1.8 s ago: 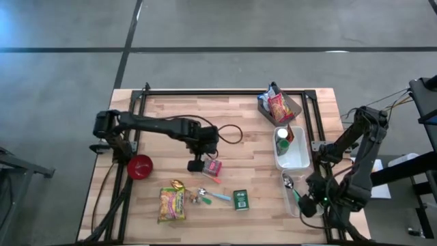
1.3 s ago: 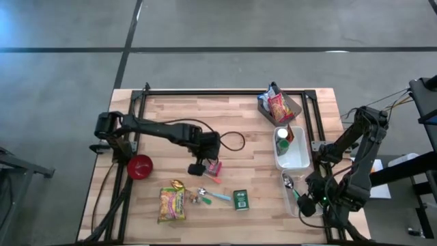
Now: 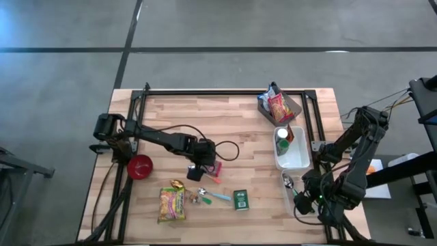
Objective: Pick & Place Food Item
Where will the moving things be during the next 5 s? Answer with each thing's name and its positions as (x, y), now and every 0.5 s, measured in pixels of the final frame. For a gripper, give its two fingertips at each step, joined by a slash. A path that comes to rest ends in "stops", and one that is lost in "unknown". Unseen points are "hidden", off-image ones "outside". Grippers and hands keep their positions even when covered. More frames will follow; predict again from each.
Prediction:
pink-lidded spice container: (211, 168) (221, 169) (229, 173) (233, 177) (233, 177) (233, 175) (237, 168) (239, 165) (239, 166) (250, 155) (273, 132)
robot's left gripper: (210, 160)/(206, 172) (213, 163)/(212, 174) (229, 176)/(224, 182) (231, 176)/(225, 182) (232, 173)/(226, 179) (232, 171)/(226, 177) (237, 162)/(231, 168) (239, 162)/(232, 167) (239, 163)/(231, 167) (235, 157)/(225, 163) (216, 141)/(212, 152)
robot's right gripper: (295, 197)/(305, 189) (290, 193)/(298, 185) (268, 169)/(273, 154) (257, 163)/(259, 145) (248, 174)/(248, 150) (245, 183)/(243, 159) (245, 184)/(243, 159) (242, 178)/(239, 156) (241, 173)/(239, 160) (246, 162)/(247, 150) (273, 139)/(278, 131)

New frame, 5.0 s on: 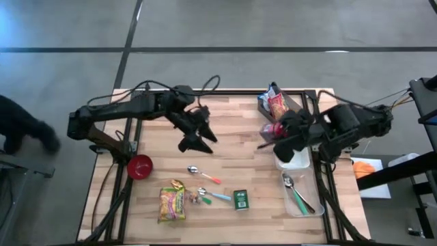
pink-lidded spice container: (273, 132) (291, 130) hidden hidden (293, 150) stops
robot's left gripper: (216, 141)/(212, 152) (199, 131)/(196, 145) (193, 135)/(192, 147) (194, 134)/(192, 147) (194, 134)/(192, 146) (194, 134)/(192, 146) (191, 136)/(190, 149) (197, 144)/(197, 158) (204, 155)/(200, 169) (203, 162)/(198, 176) (201, 166)/(199, 173)
robot's right gripper: (273, 139)/(278, 131) (292, 143)/(300, 139) (300, 154)/(308, 151) (295, 153)/(303, 150) (291, 155)/(298, 152) (290, 156)/(298, 152) (286, 156)/(300, 149) (283, 159)/(295, 149) (280, 163)/(292, 153) (284, 172)/(297, 163) (284, 171)/(297, 162)

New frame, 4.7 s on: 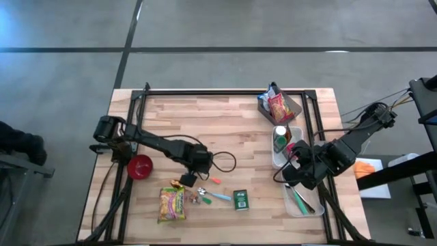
orange-handled spoon: (203, 174) (205, 173) (216, 172) (226, 166) (226, 165) (226, 165) (225, 165) (224, 163) (225, 157) (241, 145) (274, 146)
robot's left gripper: (202, 163)/(197, 177) (199, 171)/(199, 172) (214, 173)/(214, 173) (234, 165)/(234, 165) (234, 163)/(234, 163) (234, 164)/(234, 164) (234, 164)/(234, 164) (234, 163)/(234, 164) (236, 159)/(235, 160) (238, 141)/(236, 143) (236, 132)/(233, 135)
robot's right gripper: (284, 172)/(297, 162) (284, 171)/(296, 162) (271, 180)/(276, 164) (265, 172)/(266, 151) (254, 165)/(252, 145) (250, 163)/(247, 149) (249, 155)/(249, 154) (249, 158)/(249, 158) (254, 158)/(254, 158) (264, 157)/(264, 157) (289, 161)/(289, 161)

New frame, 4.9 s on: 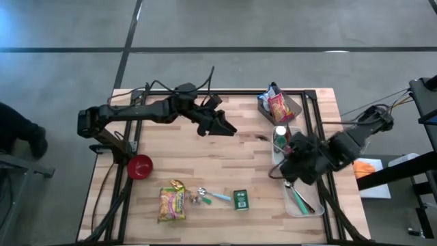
orange-handled spoon: (271, 142) (287, 162) (299, 178) (302, 186) (300, 191) (298, 193) stops
robot's left gripper: (236, 132)/(234, 135) (236, 129)/(234, 132) (236, 128)/(234, 130) (234, 119)/(230, 122) (232, 112)/(229, 114) (232, 109)/(229, 111) (232, 109)/(229, 112) (231, 116)/(228, 118) (221, 138)/(222, 144) (212, 163)/(210, 175) (213, 182)/(209, 193)
robot's right gripper: (284, 156)/(284, 156) (305, 180)/(305, 180) (314, 193)/(314, 193) (317, 197)/(317, 197) (309, 197)/(310, 197) (304, 196)/(305, 196) (304, 196)/(304, 196) (302, 200)/(307, 194) (304, 197)/(312, 189) (300, 195)/(308, 187) (290, 185)/(298, 177)

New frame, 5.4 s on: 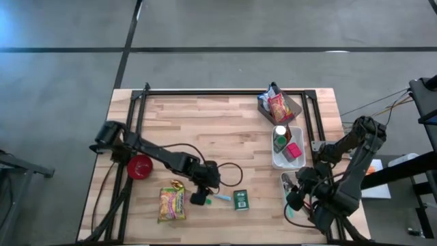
blue-handled spoon: (214, 195) (214, 195) (214, 195) (213, 195) (212, 197) (212, 199) (212, 199) (212, 199) (212, 199) (224, 183) (236, 167)
robot's left gripper: (214, 187)/(212, 195) (215, 190)/(211, 200) (215, 191)/(213, 196) (214, 194)/(213, 198) (216, 196)/(214, 200) (219, 195)/(216, 203) (218, 198)/(212, 207) (224, 204)/(219, 212) (221, 206)/(220, 207) (234, 184)/(234, 185) (254, 161)/(254, 162)
robot's right gripper: (288, 181)/(295, 173) (288, 181)/(295, 173) (288, 182)/(295, 173) (288, 182)/(295, 173) (288, 182)/(295, 173) (288, 182)/(295, 173) (288, 182)/(295, 173) (289, 184)/(296, 175) (289, 185)/(296, 176) (281, 187)/(289, 180) (271, 165)/(278, 163)

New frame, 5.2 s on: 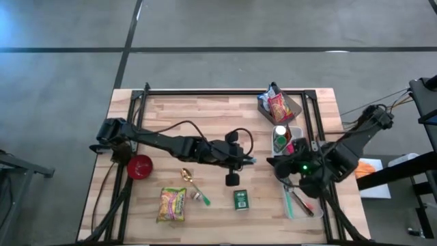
blue-handled spoon: (241, 161) (243, 159) (244, 158) (244, 157) (244, 156) (245, 155) (250, 153) (266, 158) (285, 168) (296, 177) (303, 183)
robot's left gripper: (252, 160)/(252, 161) (255, 157)/(255, 158) (256, 156)/(257, 157) (257, 155)/(257, 156) (256, 154)/(256, 156) (256, 153)/(256, 155) (257, 145)/(259, 159) (252, 131)/(257, 148) (250, 129)/(255, 145) (249, 128)/(255, 143) (248, 131)/(253, 147)
robot's right gripper: (267, 159)/(274, 157) (260, 156)/(264, 155) (256, 155)/(261, 154) (256, 155)/(260, 153) (252, 157)/(256, 155) (255, 155)/(255, 155) (257, 153)/(258, 152) (277, 152)/(277, 151) (300, 164)/(300, 163) (315, 178)/(316, 177) (305, 169)/(306, 169)

